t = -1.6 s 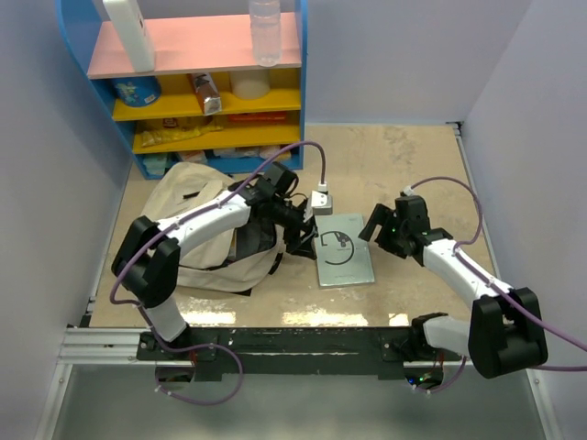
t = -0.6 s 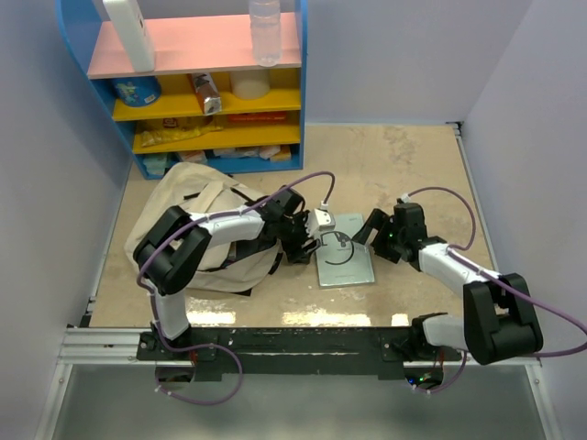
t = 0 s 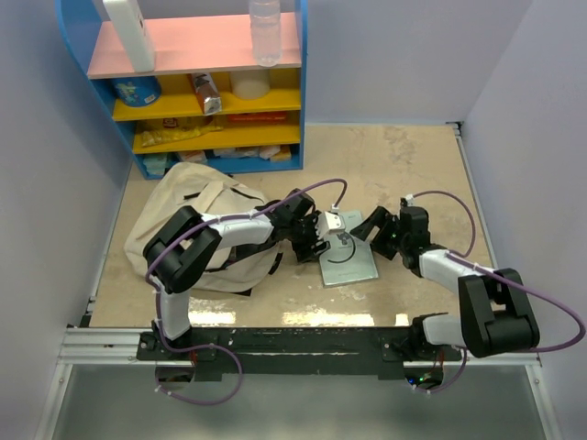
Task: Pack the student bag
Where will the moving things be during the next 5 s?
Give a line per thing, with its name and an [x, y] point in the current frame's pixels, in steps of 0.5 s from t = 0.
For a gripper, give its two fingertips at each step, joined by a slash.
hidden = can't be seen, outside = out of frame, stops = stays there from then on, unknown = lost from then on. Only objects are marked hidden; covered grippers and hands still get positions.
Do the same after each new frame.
pale green book: [347, 248] [345, 246] [344, 244] [342, 241] [341, 240] [339, 237] [328, 231] [292, 232] [262, 231] [238, 230] [232, 232]
robot's left gripper: [314, 241]/[318, 260] [312, 238]/[317, 257] [315, 240]/[321, 257] [318, 227]/[326, 249] [287, 190]/[300, 218] [247, 204]/[260, 228] [243, 213]/[248, 222] [244, 210]/[244, 210] [251, 215]/[251, 216] [251, 214]/[251, 215] [247, 211]/[248, 211]
robot's right gripper: [349, 232]/[366, 244] [347, 218]/[359, 227] [342, 240]/[350, 245] [345, 247]/[348, 248] [343, 244]/[346, 246] [340, 243]/[343, 245] [331, 237]/[333, 238] [297, 238]/[299, 240] [260, 225]/[261, 227] [238, 221]/[241, 223] [213, 223]/[217, 225]

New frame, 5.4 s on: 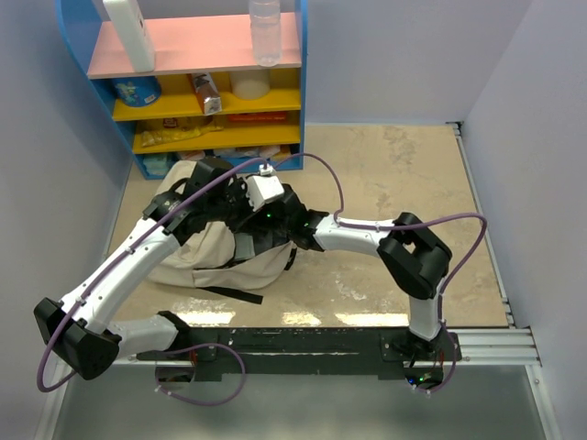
pale green book: [228, 234] [237, 234] [240, 236] [239, 236] hidden hidden hidden hidden hidden hidden hidden
robot's left gripper: [254, 212]/[255, 212] [260, 214]/[260, 214] [261, 215]/[262, 216] [261, 215]/[261, 215] [260, 215]/[260, 215] [263, 212]/[269, 227] [243, 159]/[254, 183] [260, 231]/[263, 251] [249, 218]/[255, 236] [224, 197]/[232, 216] [222, 212]/[228, 230]
robot's right gripper: [222, 224]/[236, 227] [239, 228]/[258, 229] [258, 232]/[268, 231] [250, 229]/[255, 229] [251, 231]/[253, 231] [278, 235]/[287, 235] [269, 209]/[279, 209] [278, 204]/[288, 205] [287, 202]/[296, 202] [271, 262]/[278, 254] [251, 306]/[260, 285]

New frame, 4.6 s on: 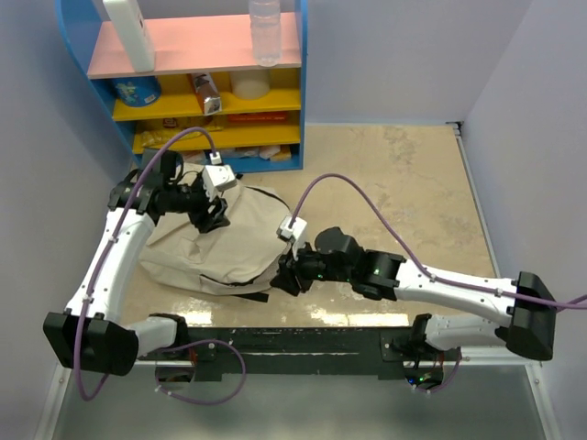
robot's left gripper: [221, 203]/[230, 222] [222, 212]/[228, 230] [220, 214]/[226, 231] [217, 215]/[223, 232] [218, 215]/[224, 233] [218, 217]/[224, 234] [217, 223]/[222, 243] [239, 254]/[237, 279] [248, 271]/[245, 294] [251, 280]/[248, 297] [251, 285]/[251, 285]
robot's right gripper: [270, 283]/[276, 273] [252, 301]/[261, 278] [247, 286]/[257, 262] [245, 276]/[250, 265] [246, 277]/[252, 264] [246, 270]/[246, 269] [256, 269]/[256, 269] [273, 287]/[273, 287] [276, 291]/[276, 291] [272, 283]/[272, 283] [287, 261]/[287, 261]

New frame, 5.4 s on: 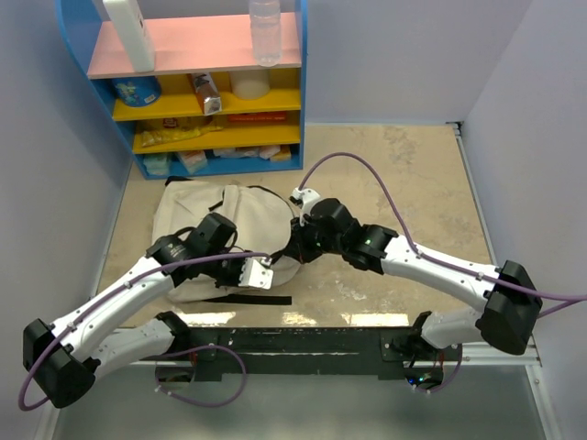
robot's left gripper: [249, 281]/[249, 281] [261, 259]/[258, 279] [268, 267]/[268, 280] [268, 279]/[268, 279] [258, 297]/[258, 298] [265, 277]/[260, 293] [268, 262]/[264, 280] [275, 257]/[271, 275] [273, 262]/[269, 279] stops
robot's right gripper: [287, 250]/[287, 250] [282, 249]/[282, 249] [281, 263]/[281, 263] [295, 241]/[295, 241] [306, 203]/[309, 202] [289, 242]/[307, 236] [270, 221]/[276, 219] [246, 227]/[261, 222] [290, 211]/[311, 209] [316, 225]/[334, 226] [284, 242]/[304, 239]

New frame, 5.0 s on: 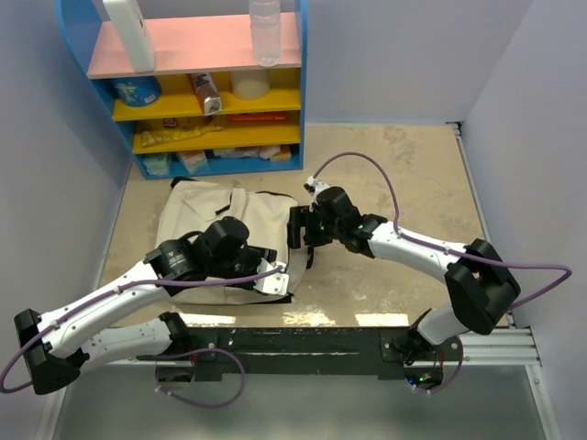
robot's left gripper: [272, 261]/[269, 278] [272, 259]/[269, 277] [272, 260]/[268, 278] [272, 260]/[269, 277] [270, 261]/[267, 278] [264, 255]/[263, 272] [244, 238]/[246, 249] [246, 237]/[248, 248] [250, 235]/[253, 252] [254, 239]/[255, 256] [255, 243]/[257, 261]
robot's right gripper: [283, 241]/[303, 238] [277, 252]/[296, 247] [294, 246]/[298, 246] [284, 253]/[301, 250] [276, 248]/[292, 244] [284, 254]/[288, 253] [299, 261]/[300, 261] [301, 275]/[312, 272] [298, 269]/[312, 259] [288, 295]/[296, 281] [284, 298]/[291, 285]

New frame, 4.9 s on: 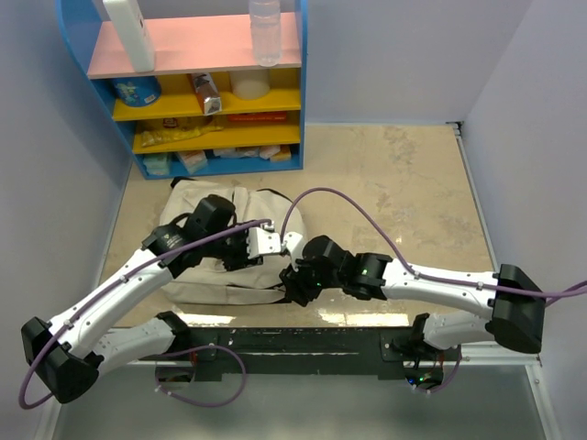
robot's left gripper: [254, 243]/[256, 260] [254, 241]/[257, 259] [255, 258]/[253, 287] [263, 271]/[258, 298] [268, 282]/[267, 289] [272, 281]/[272, 282] [270, 285]/[270, 286] [269, 285]/[265, 295] [279, 249]/[282, 284] [291, 233]/[304, 264] [295, 253]/[296, 253]
robot's right gripper: [286, 296]/[294, 284] [284, 291]/[285, 290] [287, 287]/[287, 287] [286, 287]/[286, 287] [287, 286]/[287, 286] [300, 262]/[300, 262] [316, 235]/[316, 235] [299, 216]/[299, 216] [313, 217]/[313, 217] [312, 224]/[312, 224] [311, 224]/[311, 224]

